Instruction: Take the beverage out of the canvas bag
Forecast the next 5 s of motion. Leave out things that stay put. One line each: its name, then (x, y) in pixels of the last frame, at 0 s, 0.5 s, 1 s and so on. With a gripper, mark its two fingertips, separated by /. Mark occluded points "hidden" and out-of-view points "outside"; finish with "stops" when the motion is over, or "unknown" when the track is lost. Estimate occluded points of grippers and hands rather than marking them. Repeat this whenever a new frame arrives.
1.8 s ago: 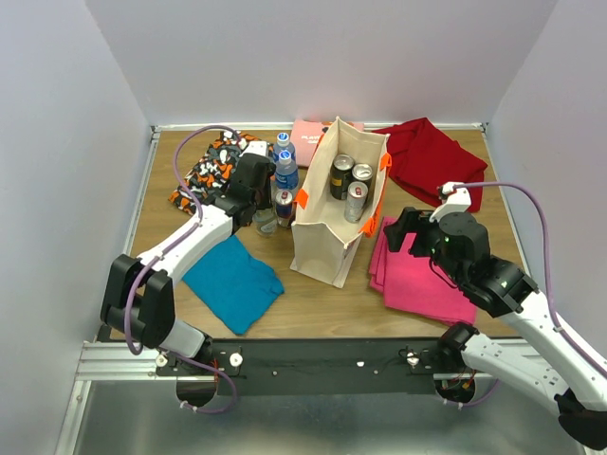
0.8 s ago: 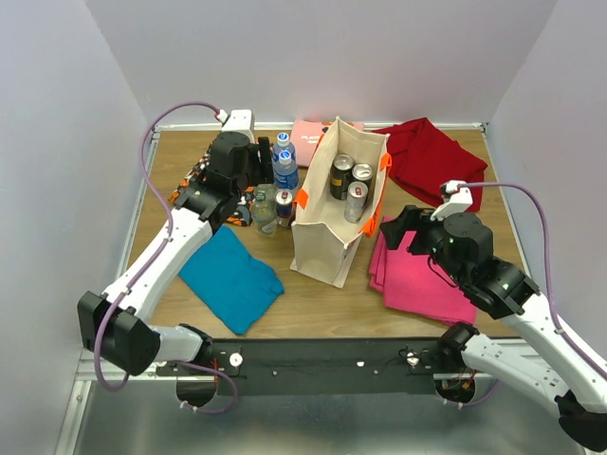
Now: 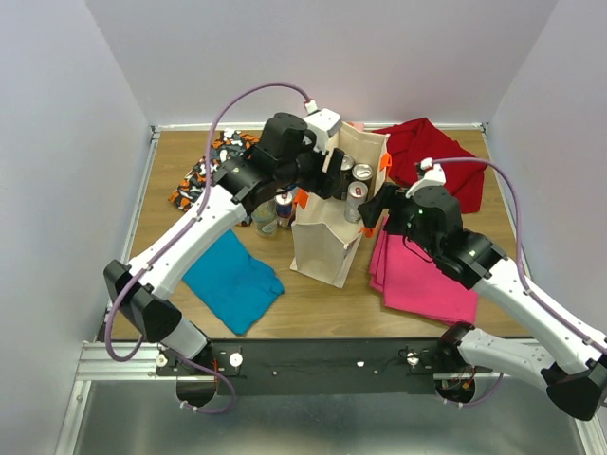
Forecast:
robot's left gripper: (317, 168)/(340, 182) (327, 172)/(348, 184) (335, 175)/(355, 187) (347, 187)/(368, 199) (346, 189)/(370, 197) (343, 187)/(371, 195) (341, 193)/(368, 200) (347, 194)/(363, 198) (346, 196)/(361, 201) (346, 191)/(362, 197) (345, 187)/(361, 195)
robot's right gripper: (361, 206)/(389, 210) (369, 214)/(398, 219) (373, 220)/(402, 226) (378, 225)/(407, 231) (379, 226)/(409, 232) stops

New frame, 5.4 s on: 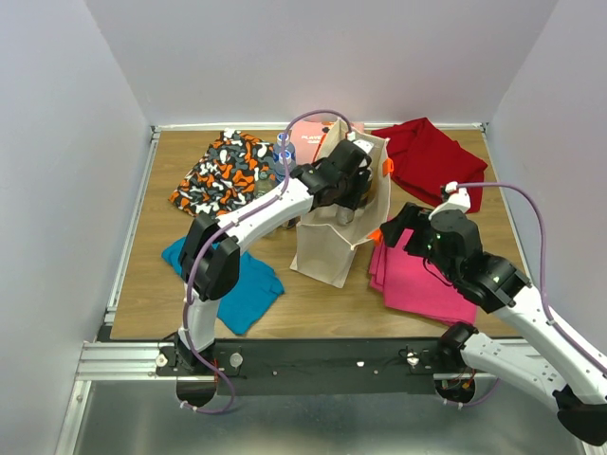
silver can: (348, 205) (346, 207) (345, 208) (345, 208) (345, 208) (344, 208) (345, 195) (345, 178) (335, 174) (328, 167) hidden
robot's left gripper: (341, 194)/(356, 201) (338, 198)/(354, 204) (335, 199)/(354, 206) (335, 193)/(359, 201) (336, 200)/(355, 206) (336, 200)/(353, 207) (339, 176)/(357, 184) (335, 169)/(353, 178) (328, 161)/(348, 171) (298, 146)/(320, 155) (273, 143)/(297, 151)

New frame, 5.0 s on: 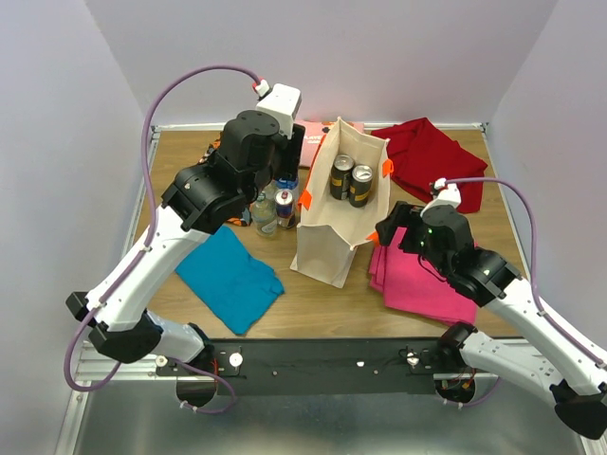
robot's left gripper: (273, 143)/(297, 151) (251, 161)/(275, 167) (260, 200)/(282, 206) (268, 218)/(287, 223) (279, 212)/(299, 216) (277, 217)/(296, 221) (275, 221)/(295, 224) (277, 222)/(296, 224) (272, 227)/(291, 229) (265, 224)/(285, 226) (263, 224)/(282, 225)

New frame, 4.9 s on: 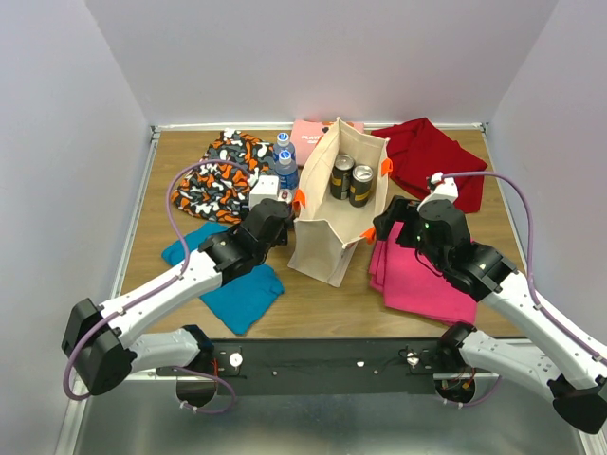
robot's left gripper: (262, 223)/(282, 224) (269, 228)/(288, 230) (275, 229)/(293, 230) (268, 229)/(299, 231) (261, 224)/(293, 225) (255, 179)/(292, 181) (328, 136)/(360, 148) (348, 167)/(373, 179) (354, 184)/(378, 191) (355, 175)/(379, 178) (349, 178)/(373, 181)
robot's right gripper: (376, 219)/(409, 223) (376, 219)/(409, 223) (376, 219)/(409, 223) (376, 219)/(409, 223) (377, 220)/(409, 224) (384, 218)/(416, 223) (402, 213)/(434, 220) (406, 215)/(439, 223) (401, 215)/(434, 223) (395, 216)/(429, 224) (390, 216)/(424, 223)

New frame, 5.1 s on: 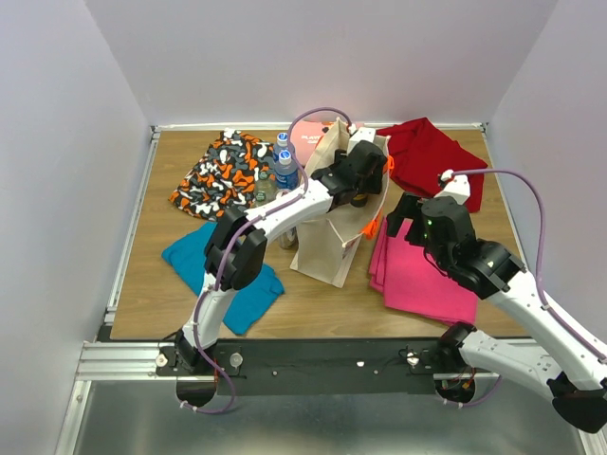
black and yellow can: (360, 186) (360, 186) (360, 186) (360, 186) (358, 189) (356, 190) (356, 185) (356, 182) (348, 186) (340, 185) (343, 176)
robot's left gripper: (349, 178)/(373, 181) (353, 174)/(378, 177) (352, 175)/(376, 178) (353, 177)/(372, 180) (352, 178)/(371, 181) (346, 182)/(365, 187) (351, 167)/(371, 173) (353, 167)/(372, 174) (337, 165)/(356, 175) (334, 167)/(350, 179) (334, 158)/(350, 172)

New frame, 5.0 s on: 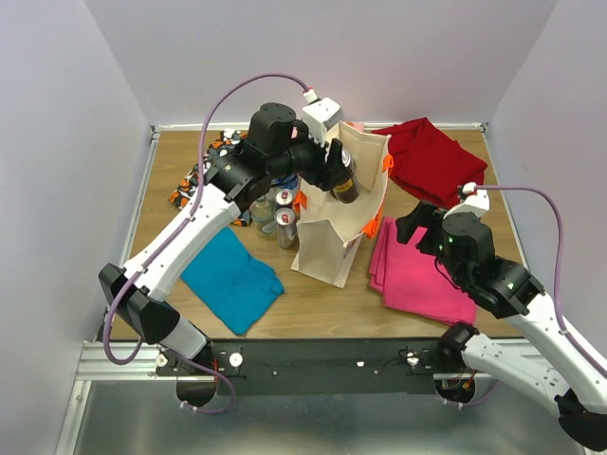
black and yellow can: (343, 177) (327, 159) (290, 156) (255, 177) (253, 216) (257, 225) (261, 232) stops
robot's left gripper: (334, 159)/(350, 173) (314, 144)/(333, 159) (268, 139)/(293, 149) (235, 164)/(261, 168) (239, 203)/(263, 205) (243, 215)/(266, 216) (247, 222)/(269, 222) (251, 225)/(272, 225) stops

